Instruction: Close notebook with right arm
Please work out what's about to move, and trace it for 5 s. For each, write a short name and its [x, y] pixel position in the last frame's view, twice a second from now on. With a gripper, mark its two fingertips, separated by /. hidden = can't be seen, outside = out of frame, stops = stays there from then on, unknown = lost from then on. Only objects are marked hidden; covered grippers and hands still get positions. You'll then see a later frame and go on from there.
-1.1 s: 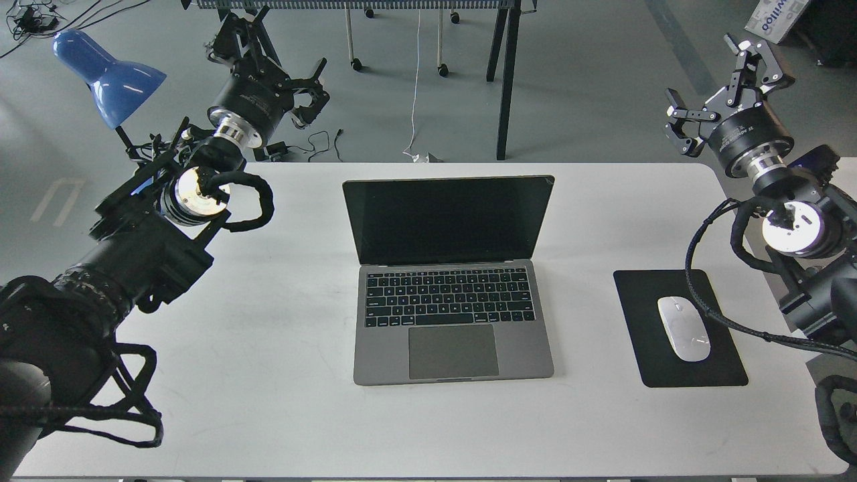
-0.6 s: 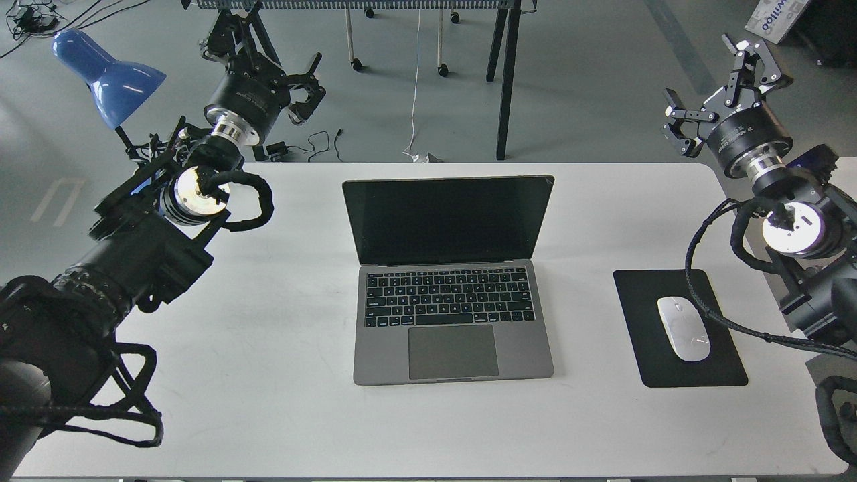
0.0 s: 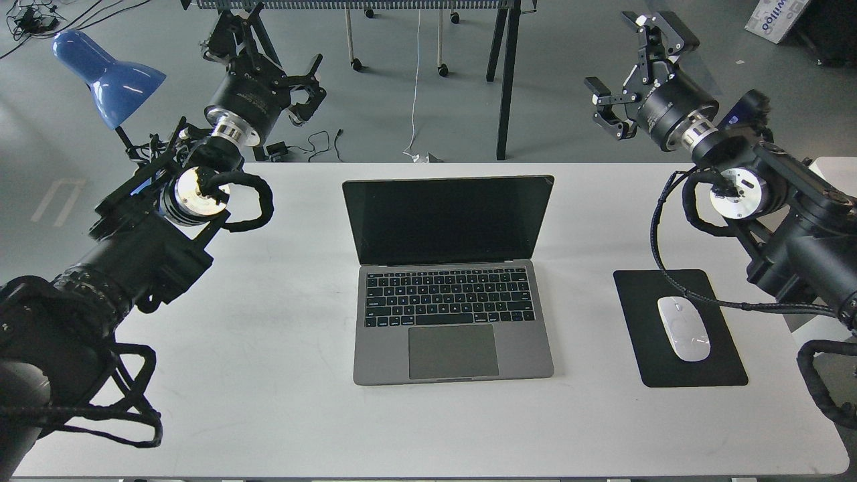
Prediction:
grey laptop: [450, 280] [450, 282] [450, 291] [451, 307] [453, 322] stops
robot's right gripper: [618, 15]/[585, 76] [520, 57]/[499, 114] [487, 92]/[473, 148] [501, 119]/[492, 174] [499, 153]/[493, 208] [487, 202]/[487, 255] [479, 253]/[487, 301] [481, 285]/[492, 331] [474, 288]/[485, 334] [535, 174]/[528, 225] [651, 22]/[605, 79]

